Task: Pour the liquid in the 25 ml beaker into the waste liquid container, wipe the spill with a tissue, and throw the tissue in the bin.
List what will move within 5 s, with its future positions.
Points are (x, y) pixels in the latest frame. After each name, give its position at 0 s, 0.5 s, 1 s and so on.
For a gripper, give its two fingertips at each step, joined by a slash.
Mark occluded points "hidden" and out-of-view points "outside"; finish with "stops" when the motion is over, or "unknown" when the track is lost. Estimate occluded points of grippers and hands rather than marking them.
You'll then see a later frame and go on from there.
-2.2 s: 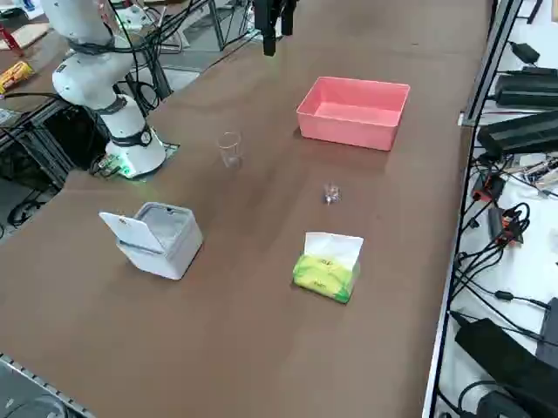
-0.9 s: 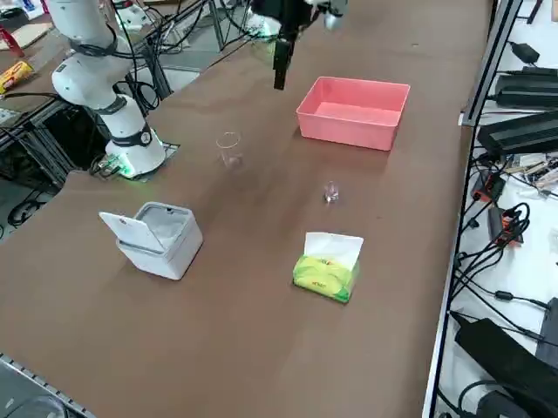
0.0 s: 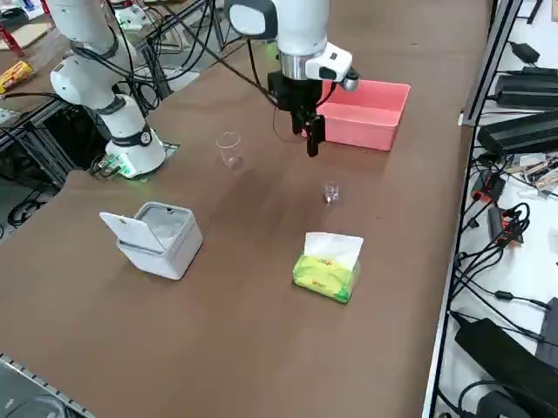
gripper: (312, 154)/(298, 132) (323, 164)/(299, 146) (323, 175)/(296, 160) (324, 183)/(296, 171) (332, 197)/(304, 186) (337, 199)/(309, 189) (337, 202)/(309, 192) (337, 202)/(309, 192) (336, 202)/(309, 192) (338, 199)/(311, 189) (339, 198)/(311, 189)

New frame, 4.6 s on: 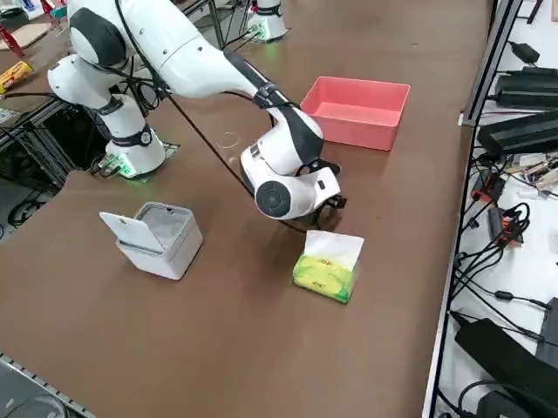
gripper: (339, 198)/(311, 189) (339, 199)/(311, 189) (338, 198)/(312, 189) (341, 198)/(314, 189) (341, 198)/(314, 189) (341, 197)/(315, 188) (342, 195)/(316, 186) (342, 195)/(318, 186) (340, 193)/(321, 186) stops

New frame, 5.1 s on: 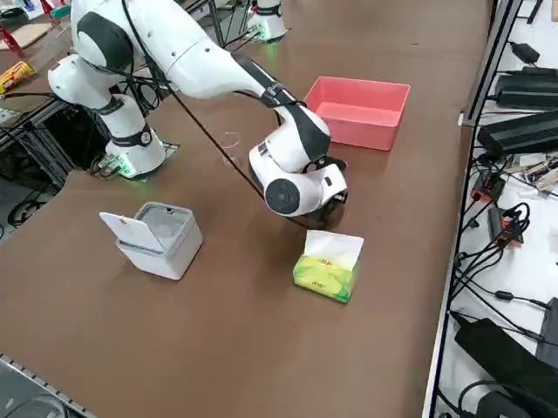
small glass beaker: hidden hidden hidden hidden (359, 118) (358, 112) (357, 103) (355, 96) (354, 94) stops
gripper: (338, 192)/(325, 187) (347, 187)/(332, 183) (365, 154)/(350, 150) (365, 144)/(350, 140) (368, 129)/(353, 125) (366, 122)/(351, 119) (363, 116)/(349, 113) (361, 106)/(347, 103) (359, 104)/(345, 101) (361, 100)/(347, 98) (363, 96)/(349, 95)

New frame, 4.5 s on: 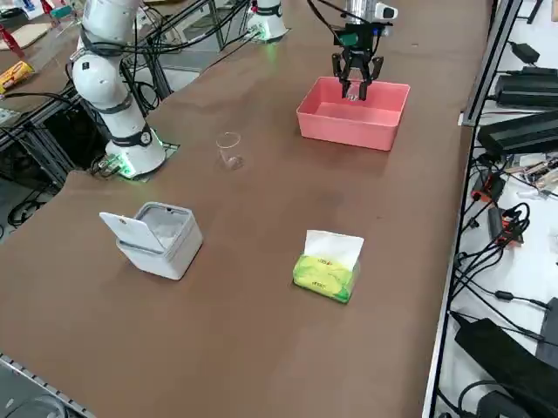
small glass beaker: (353, 91) (355, 91) (358, 90) (360, 89) (364, 89) (368, 88) (372, 86) (376, 84) stops
gripper: (361, 100)/(347, 98) (363, 96)/(349, 95) (366, 95)/(352, 95) (368, 98)/(354, 99) (371, 98)/(356, 99) (379, 96)/(364, 99) (384, 95)/(368, 98) (387, 91)/(372, 96) (389, 87)/(374, 93) stops

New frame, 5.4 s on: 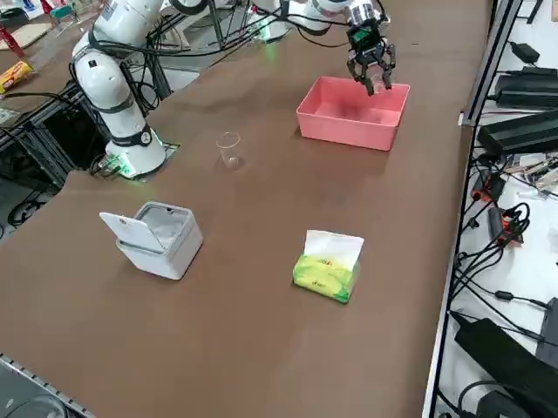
small glass beaker: (377, 84) (378, 84) (375, 104) (369, 127) (355, 141) (342, 155) hidden hidden hidden hidden hidden
gripper: (388, 88)/(373, 94) (388, 89)/(373, 93) (391, 109)/(375, 109) (376, 137)/(361, 133) (361, 144)/(347, 138) (349, 159)/(335, 153) (346, 166)/(331, 161) (341, 179)/(327, 175) (341, 185)/(327, 181) (341, 189)/(325, 184) (341, 191)/(324, 185)

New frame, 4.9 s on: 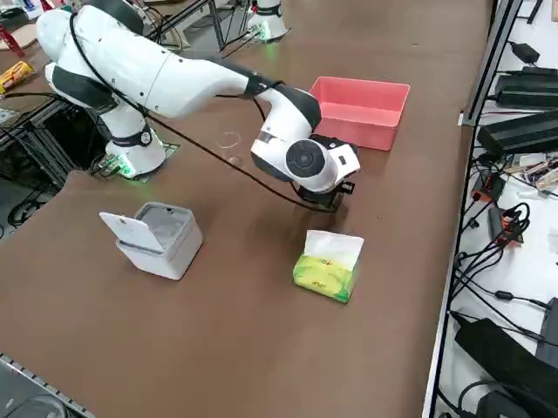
gripper: (341, 190)/(324, 185) (342, 193)/(321, 186) (348, 196)/(320, 187) (347, 204)/(317, 194) (350, 199)/(318, 189) (345, 198)/(319, 178) (334, 211)/(325, 182) (325, 237)/(331, 210) (326, 255)/(333, 227) (327, 259)/(332, 236) (332, 247)/(332, 245)

